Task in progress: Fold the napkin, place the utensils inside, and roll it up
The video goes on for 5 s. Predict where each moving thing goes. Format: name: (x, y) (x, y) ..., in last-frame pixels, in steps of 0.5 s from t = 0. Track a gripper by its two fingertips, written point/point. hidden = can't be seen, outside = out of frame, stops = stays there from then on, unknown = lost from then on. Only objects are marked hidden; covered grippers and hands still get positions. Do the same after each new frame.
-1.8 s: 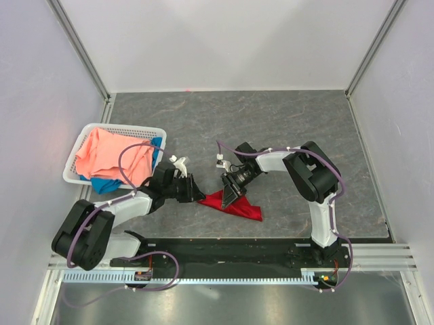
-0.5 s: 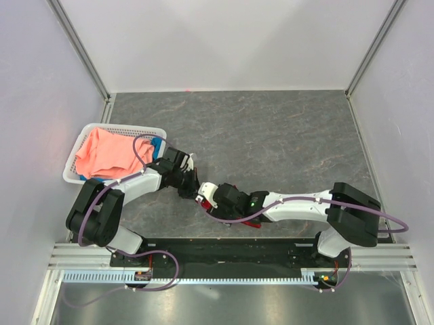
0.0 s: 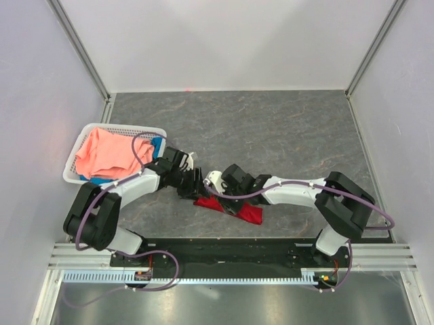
red rolled napkin: (232, 209) (226, 217) (226, 216) (226, 215) (228, 215) (229, 215) (228, 215) (227, 213) stops
robot's left gripper: (200, 198)/(209, 197) (192, 191)/(204, 191) (195, 199)/(204, 198) (202, 202)/(202, 202) (205, 200)/(205, 200) (206, 200)/(206, 200) (204, 201)/(207, 200) (192, 194)/(202, 193) (195, 199)/(202, 198) (202, 199)/(202, 199) (202, 194)/(202, 194)
robot's right gripper: (225, 210)/(227, 207) (221, 221)/(222, 219) (221, 217)/(222, 216) (218, 213)/(222, 213) (218, 201)/(225, 189) (219, 221)/(224, 206) (221, 215)/(224, 210) (219, 215)/(219, 214) (217, 212)/(218, 212) (217, 210)/(219, 210) (213, 198)/(221, 189)

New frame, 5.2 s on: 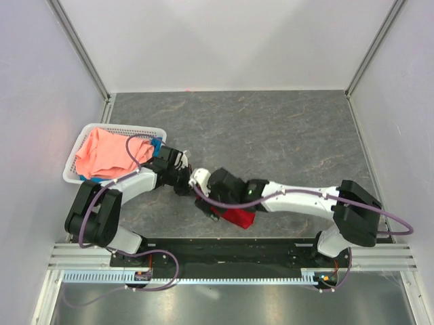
red rolled napkin: (227, 210) hidden (227, 209) (226, 209) (225, 210) (226, 210) (227, 210) (228, 210) (229, 209) (229, 209) (235, 200)
robot's left gripper: (201, 194)/(201, 194) (201, 196)/(201, 196) (201, 196)/(201, 196) (193, 190)/(206, 187) (188, 195)/(201, 192) (195, 195)/(204, 193) (202, 196)/(202, 196) (204, 193)/(204, 193) (204, 194)/(204, 194) (202, 194)/(205, 193) (188, 168)/(202, 162)
robot's right gripper: (206, 212)/(214, 197) (213, 216)/(219, 201) (218, 211)/(223, 198) (216, 209)/(218, 206) (217, 212)/(218, 212) (219, 211)/(220, 211) (218, 207)/(222, 207) (211, 211)/(219, 194) (215, 218)/(221, 199) (217, 216)/(224, 202) (221, 205)/(227, 199)

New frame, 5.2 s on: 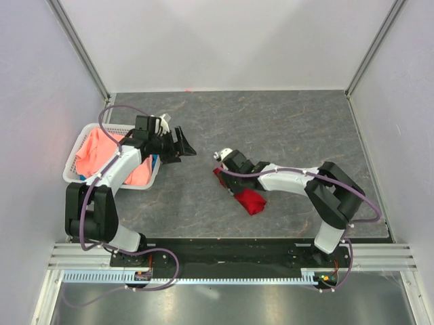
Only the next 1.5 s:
red rolled napkin: (241, 192) (245, 168) stops
robot's left gripper: (182, 160)/(195, 153) (175, 152)/(190, 148) (167, 148)/(184, 149) (158, 151)/(177, 154)
robot's right gripper: (230, 190)/(236, 185) (233, 166)/(244, 161) (228, 151)/(246, 142) (259, 165)/(279, 158)

